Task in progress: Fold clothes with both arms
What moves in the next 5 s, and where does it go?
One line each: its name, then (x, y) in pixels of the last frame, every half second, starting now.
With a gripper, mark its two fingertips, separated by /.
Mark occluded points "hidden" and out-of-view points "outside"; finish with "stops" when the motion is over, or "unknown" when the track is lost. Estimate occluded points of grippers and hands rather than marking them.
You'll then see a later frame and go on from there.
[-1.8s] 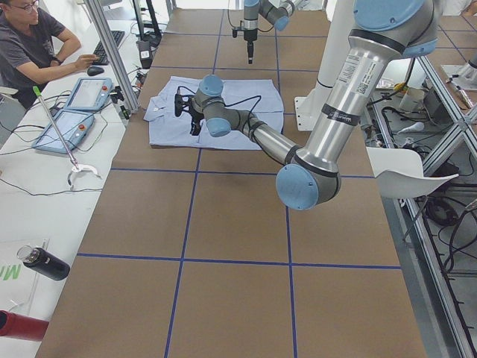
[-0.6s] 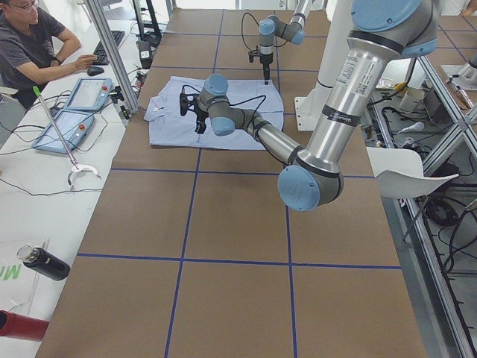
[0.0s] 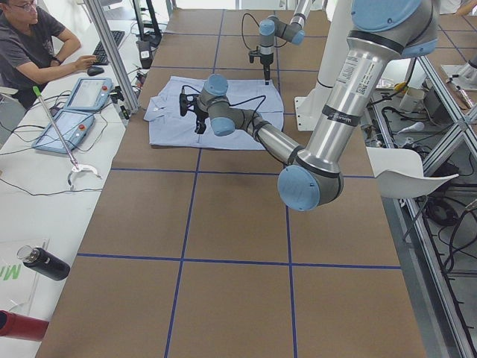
robot's left gripper: (196, 131)/(196, 113) (196, 131)/(196, 113) (196, 132)/(196, 114) (196, 131)/(195, 114) (196, 131)/(195, 114) (206, 133)/(205, 116) (240, 141)/(236, 125) (257, 146)/(252, 133) (263, 144)/(258, 132) (267, 149)/(262, 137) (270, 151)/(265, 140)
robot's right gripper: (267, 85)/(266, 78) (268, 85)/(267, 79) (268, 86)/(268, 80) (269, 85)/(269, 82) (269, 84)/(269, 83) (267, 83)/(267, 83) (263, 80)/(263, 80) stops

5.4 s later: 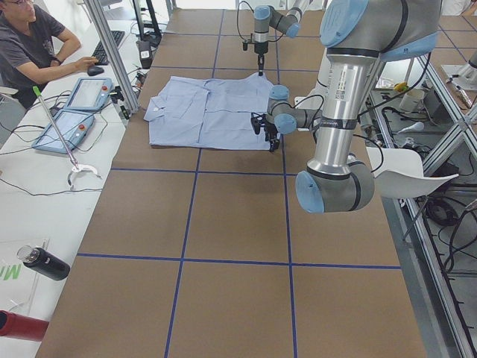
light blue shirt: (215, 113) (215, 113) (215, 113) (216, 113) (216, 111) (217, 108) (221, 105) (227, 104) stops
robot's left gripper: (271, 151)/(267, 141) (272, 151)/(269, 143) (272, 150)/(269, 143) (273, 147)/(271, 143) (272, 143)/(272, 143) (274, 131)/(274, 131) (282, 116)/(282, 116) (286, 116)/(286, 116) stops
robot's right gripper: (261, 76)/(261, 76) (260, 76)/(260, 76) (260, 75)/(260, 75) (260, 75)/(260, 75) (260, 75)/(260, 75) (261, 70)/(261, 69) (269, 60)/(269, 60) (276, 55)/(276, 55) (272, 56)/(272, 56) stops

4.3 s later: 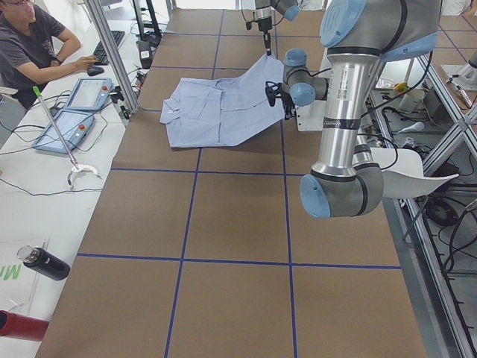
light blue shirt: (227, 105) (226, 105) (226, 105) (224, 106) (219, 108) (215, 109) (210, 110) (206, 111) (202, 111) (200, 110) (197, 110)
robot's left gripper: (286, 119)/(286, 119) (287, 119)/(286, 119) (287, 120)/(286, 119) (286, 118)/(286, 118) (279, 111)/(279, 111) (259, 108)/(259, 108) (234, 108)/(234, 108) (214, 116)/(214, 116) (199, 119)/(199, 119) (187, 118)/(187, 118) (178, 123)/(178, 123)
robot's right gripper: (270, 56)/(270, 56) (269, 56)/(269, 56) (267, 56)/(267, 56) (266, 56)/(266, 56) (258, 57)/(258, 57) (243, 55)/(243, 55) (225, 54)/(225, 54) (209, 53)/(209, 53) (197, 56)/(197, 56) (190, 56)/(190, 56) (186, 59)/(187, 59)

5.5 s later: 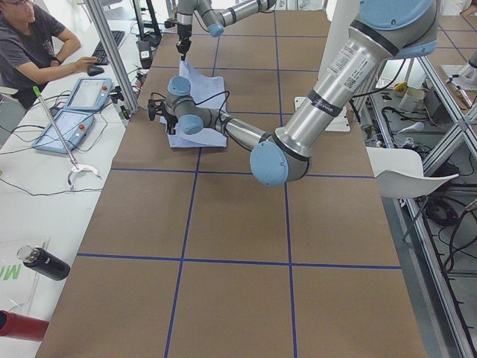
light blue shirt: (196, 110) (195, 110) (196, 111) (196, 113) (196, 113) (196, 113) (196, 113) (196, 113) (196, 113) (213, 102) (229, 96)
robot's left gripper: (169, 132)/(169, 132) (167, 132)/(167, 132) (168, 130)/(168, 129) (169, 134)/(169, 124) (172, 132)/(171, 115) (173, 130)/(173, 113) stops
robot's right gripper: (184, 61)/(184, 61) (184, 63)/(184, 63) (183, 64)/(183, 64) (184, 67)/(187, 65) (190, 67)/(196, 63) (206, 75)/(211, 70) (216, 81)/(220, 76) (218, 82)/(220, 79) (221, 80)/(221, 80) (238, 66)/(238, 66) (268, 57)/(268, 57)

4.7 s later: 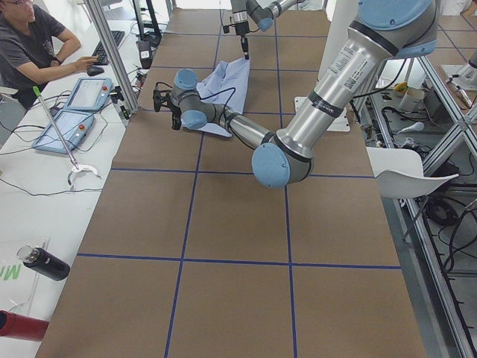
light blue shirt: (219, 98) (234, 95) (250, 92) (265, 89) (265, 89) (265, 89) (265, 89) (264, 89) (254, 93) (243, 97) (233, 100)
robot's left gripper: (174, 128)/(173, 111) (175, 129)/(174, 111) (177, 129)/(177, 112) (204, 124)/(204, 107) (242, 117)/(239, 101) (251, 122)/(247, 109) (249, 125)/(245, 113) (247, 118)/(247, 117) (233, 115)/(233, 115) (196, 117)/(196, 116) (178, 111)/(178, 111)
robot's right gripper: (247, 61)/(247, 61) (281, 58)/(281, 58) (304, 62)/(304, 62) (284, 64)/(284, 62) (257, 59)/(258, 57) (252, 57)/(254, 56) (251, 58)/(253, 56) (251, 58)/(253, 56) (250, 57)/(252, 55) (245, 56)/(247, 55) (242, 57)/(244, 56)

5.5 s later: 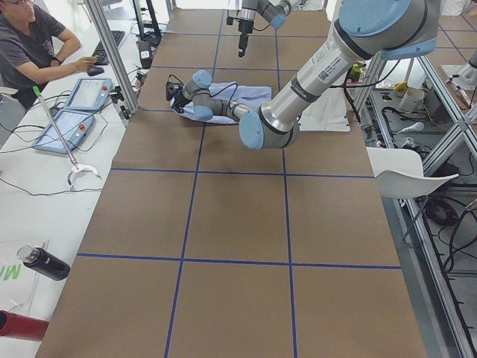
robot's left gripper: (173, 108)/(173, 107) (172, 106)/(172, 105) (171, 103)/(171, 101) (169, 108)/(169, 94) (169, 121)/(171, 104) (176, 134)/(178, 117) (178, 139)/(181, 122) stops
robot's right gripper: (241, 58)/(243, 56) (240, 58)/(242, 57) (238, 59)/(240, 58) (235, 63)/(237, 61) (228, 72)/(230, 67) (223, 84)/(223, 76) (220, 93)/(220, 82) (221, 100)/(219, 88) (222, 99)/(221, 86) (223, 94)/(220, 80) (226, 83)/(223, 70)

